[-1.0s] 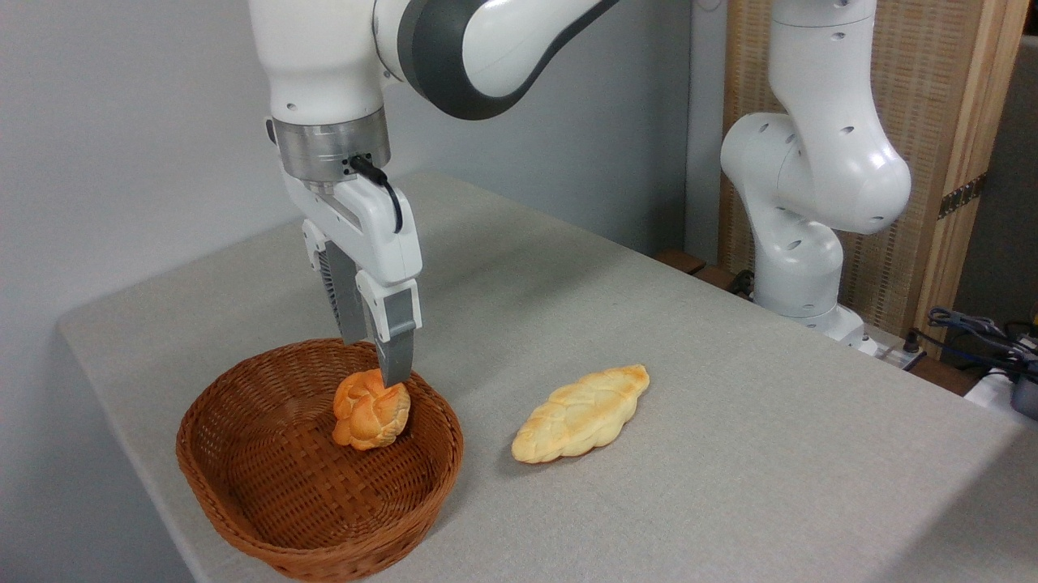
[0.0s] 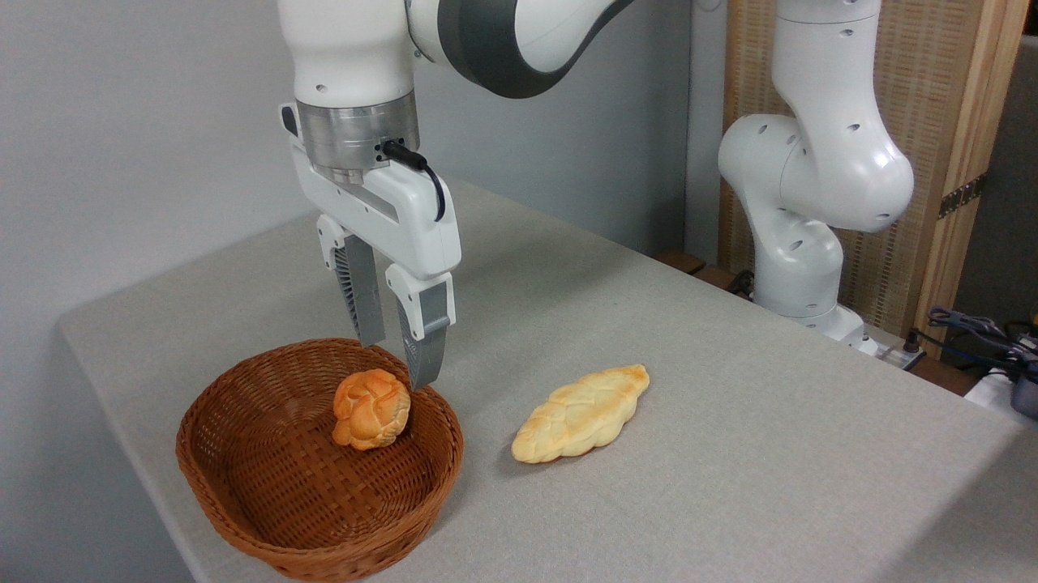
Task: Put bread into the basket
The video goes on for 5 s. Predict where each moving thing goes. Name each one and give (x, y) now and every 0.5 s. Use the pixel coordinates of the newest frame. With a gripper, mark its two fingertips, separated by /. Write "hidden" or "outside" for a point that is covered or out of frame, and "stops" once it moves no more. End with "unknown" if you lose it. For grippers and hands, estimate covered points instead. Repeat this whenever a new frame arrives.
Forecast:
long pale braided bread: (581, 415) (581, 415) (581, 415) (581, 415) (582, 415) (581, 415) (578, 414) (569, 411) (527, 395) (427, 382) (337, 400)
robot gripper: (370, 345)/(422, 387) (429, 352)/(480, 392) (487, 358)/(538, 398) (523, 395)/(570, 435) (530, 408)/(575, 448) (538, 420)/(584, 459) (543, 425)/(579, 457) (535, 416)/(566, 448) (491, 394)/(518, 423) (389, 380)/(418, 411) (303, 403)/(332, 434)

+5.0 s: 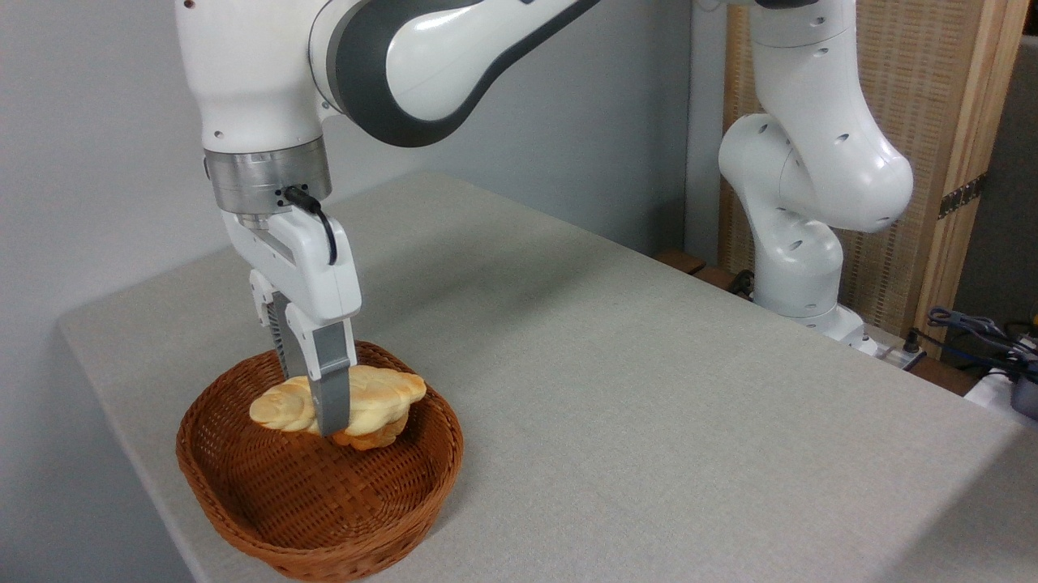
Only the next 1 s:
long pale braided bread: (337, 400) (334, 403) (347, 478)

